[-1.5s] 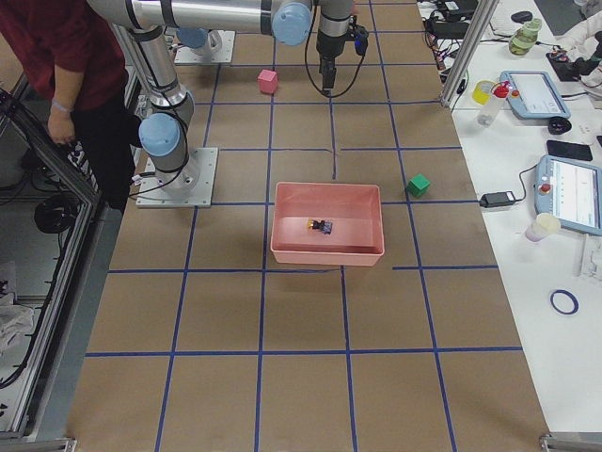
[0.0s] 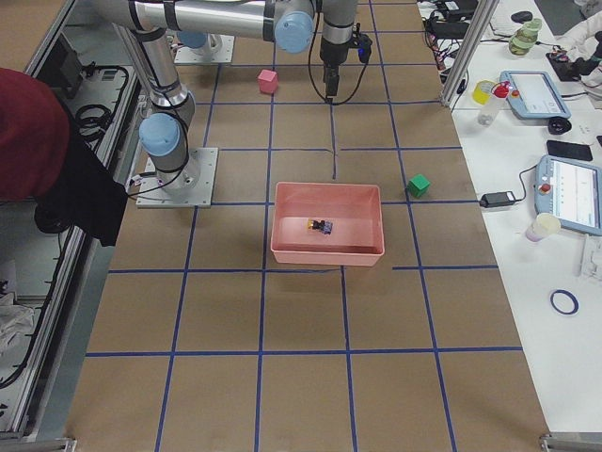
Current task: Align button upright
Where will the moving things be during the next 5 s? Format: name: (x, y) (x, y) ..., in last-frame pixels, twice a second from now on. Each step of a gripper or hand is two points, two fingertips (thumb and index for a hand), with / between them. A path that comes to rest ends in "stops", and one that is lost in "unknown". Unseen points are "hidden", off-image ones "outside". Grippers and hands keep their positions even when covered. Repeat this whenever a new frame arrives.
yellow-capped push button: (320, 226) (320, 226) (320, 226) (320, 226) (322, 217) (325, 207) (328, 198) (336, 166) (344, 132) (347, 114) (348, 101)
robot's right gripper: (326, 84)/(328, 103) (342, 135)/(342, 157) (338, 185)/(337, 209) (327, 209)/(324, 232) (325, 220)/(322, 237) (324, 219)/(322, 229) (332, 197)/(330, 207) (343, 163)/(343, 172) (348, 127)/(349, 136) (351, 106)/(351, 114) (354, 97)/(353, 104)

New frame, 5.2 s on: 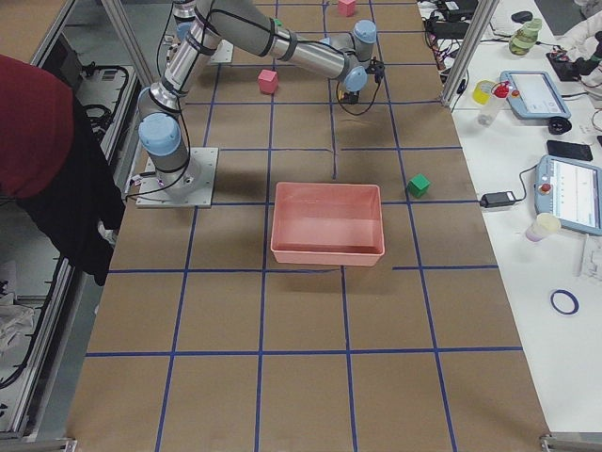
human hand: outside outside (87, 256)/(104, 261) outside outside outside outside outside (21, 221)/(18, 232) (14, 217)/(11, 228) (9, 215)/(6, 225)
robot's right gripper: (352, 95)/(352, 104) (356, 78)/(356, 94) (355, 85)/(357, 103) (335, 79)/(337, 99) (328, 74)/(330, 94) stops

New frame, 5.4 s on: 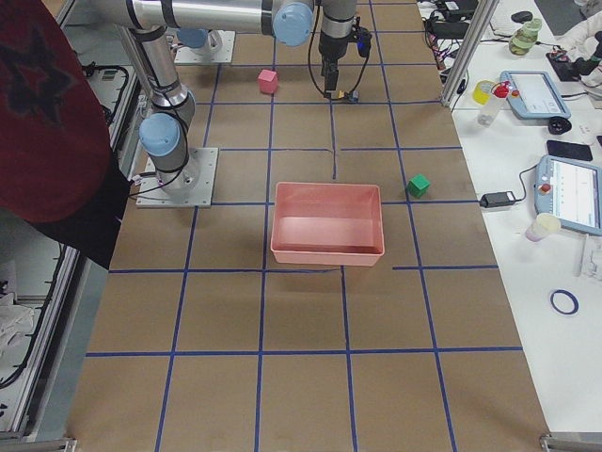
human hand: outside outside (8, 209)/(3, 218) (12, 199)/(7, 208) (20, 178)/(14, 186) (27, 158)/(21, 166) (24, 161)/(15, 168) stops
robot's left gripper: outside outside outside outside outside outside (341, 14)/(340, 25) (348, 47)/(350, 58) (357, 69)/(358, 81) (358, 79)/(357, 91) (359, 83)/(358, 95)

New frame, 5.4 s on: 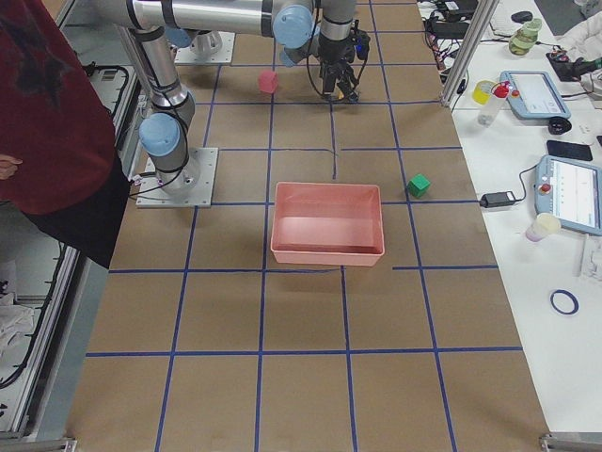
yellow-capped push button: (348, 95) (348, 95) (348, 95) (348, 95) (347, 91) (346, 85) (345, 78) (342, 78) (338, 81) (336, 86) (335, 91)
robot's left gripper: (359, 85)/(358, 96) (357, 86)/(355, 98) (355, 88)/(354, 98) (349, 91)/(348, 100) (346, 94)/(345, 102) (346, 95)/(345, 99) (347, 83)/(347, 88) (333, 75)/(336, 79) (325, 79)/(332, 81) (333, 84)/(340, 86) (327, 87)/(334, 90)

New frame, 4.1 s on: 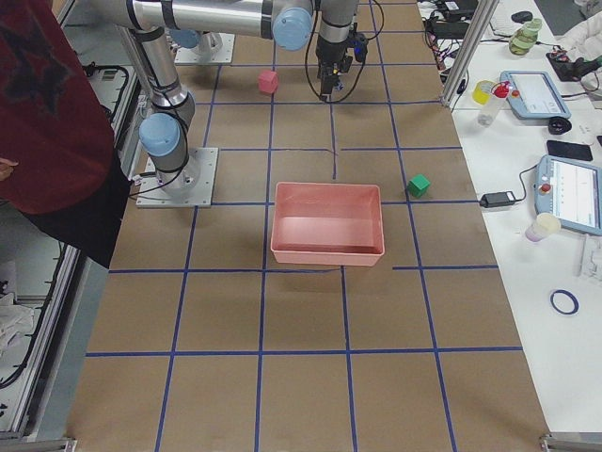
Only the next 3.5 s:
yellow-capped push button: (337, 82) (336, 87) (335, 92) stops
robot's left gripper: (329, 80)/(335, 82) (332, 86)/(339, 88) (327, 88)/(334, 90) (327, 88)/(335, 91) (328, 76)/(346, 81) (330, 39)/(347, 43) outside/(323, 3) outside

